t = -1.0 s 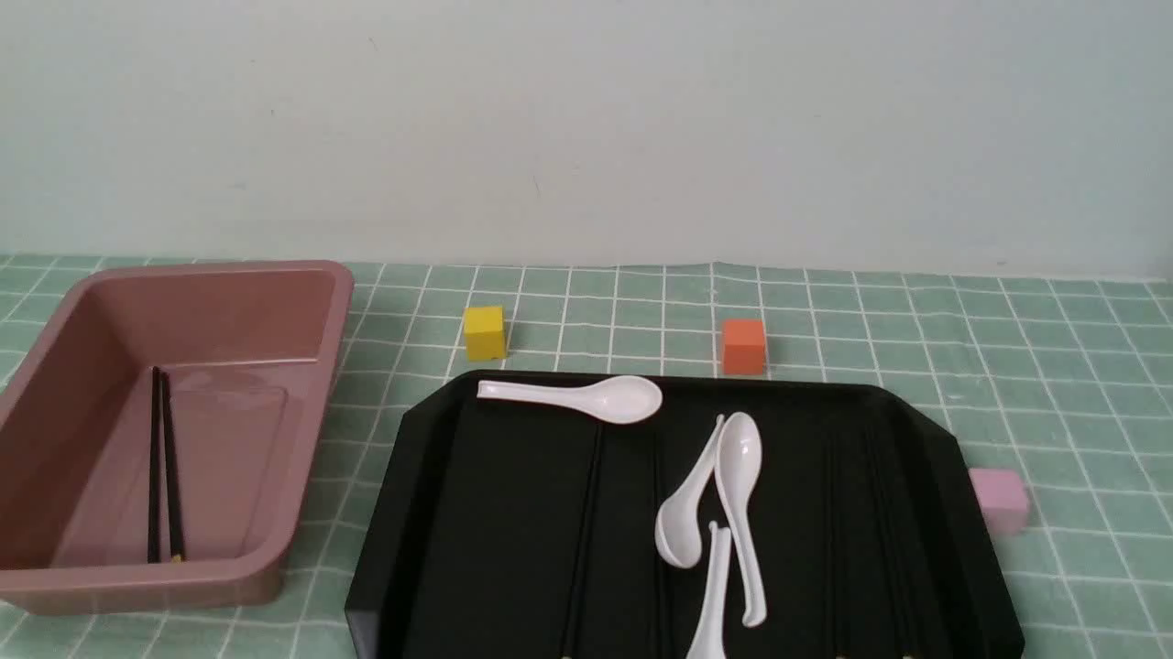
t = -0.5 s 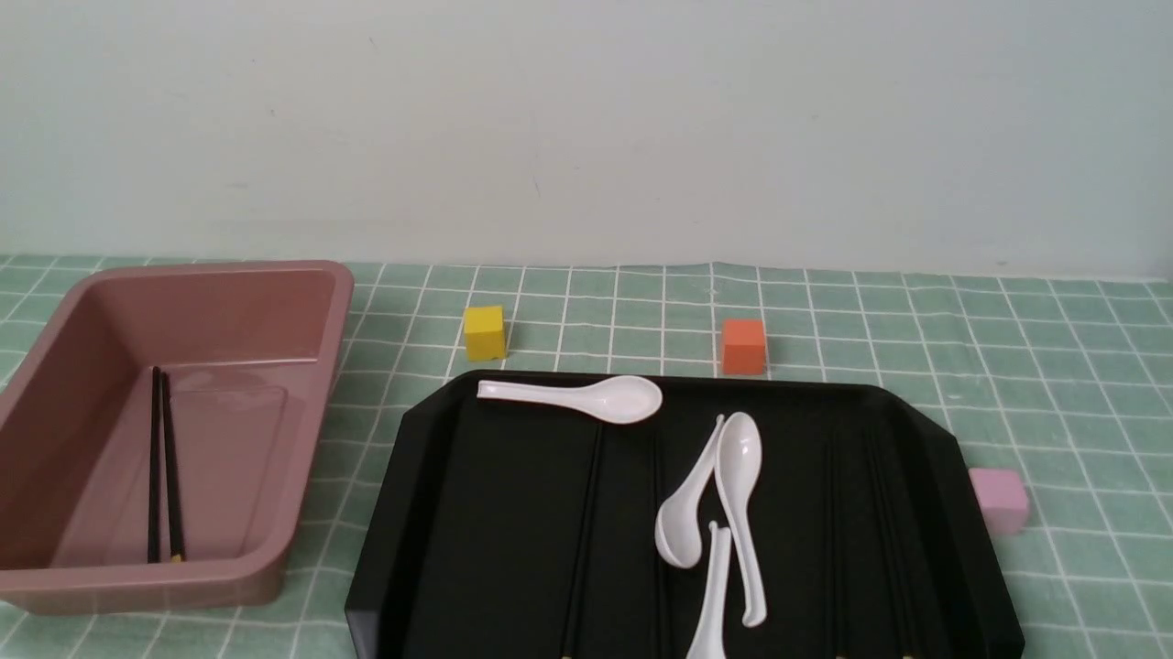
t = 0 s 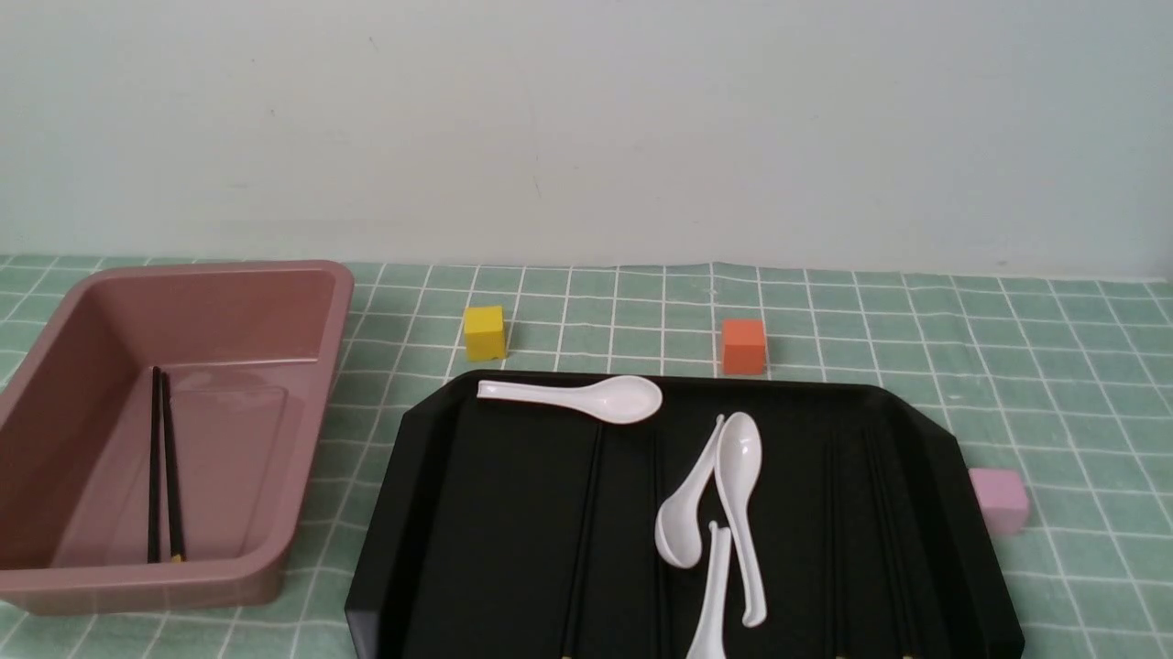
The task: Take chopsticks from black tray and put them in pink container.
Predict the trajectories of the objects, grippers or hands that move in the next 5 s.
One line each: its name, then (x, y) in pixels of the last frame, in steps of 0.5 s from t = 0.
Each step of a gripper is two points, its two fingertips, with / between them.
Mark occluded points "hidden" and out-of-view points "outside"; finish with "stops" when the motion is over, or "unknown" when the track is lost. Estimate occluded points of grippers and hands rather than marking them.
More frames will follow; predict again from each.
pair of black chopsticks: (583, 544) (583, 544) (583, 544) (583, 544) (583, 544) (583, 544) (580, 542) (563, 520) (450, 419) (148, 337) (181, 426)
robot's left gripper: outside outside (23, 624)/(16, 612) (112, 582)/(112, 582) (491, 605)/(491, 605) (554, 631)/(607, 629) (533, 625)/(578, 624) (538, 635)/(566, 635) (464, 473)/(484, 468) (131, 401)/(151, 395) (164, 495)/(198, 486)

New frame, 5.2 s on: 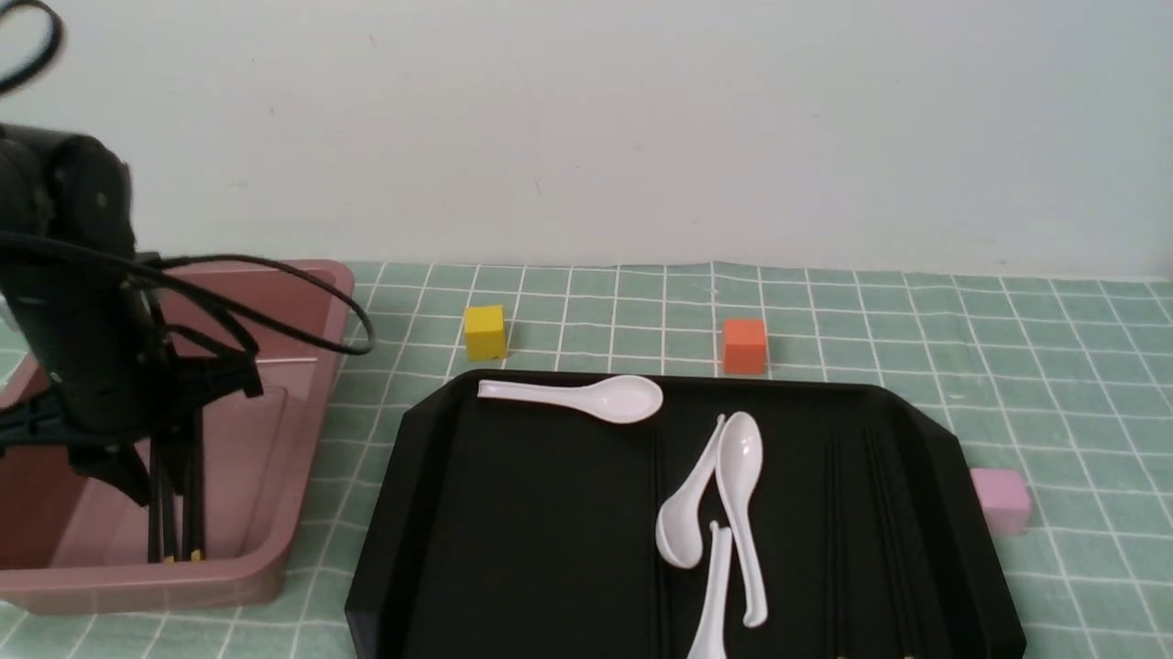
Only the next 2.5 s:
robot's left gripper: (149, 491)/(181, 482) (141, 572)/(141, 572) outside (5, 629)/(5, 629) outside outside

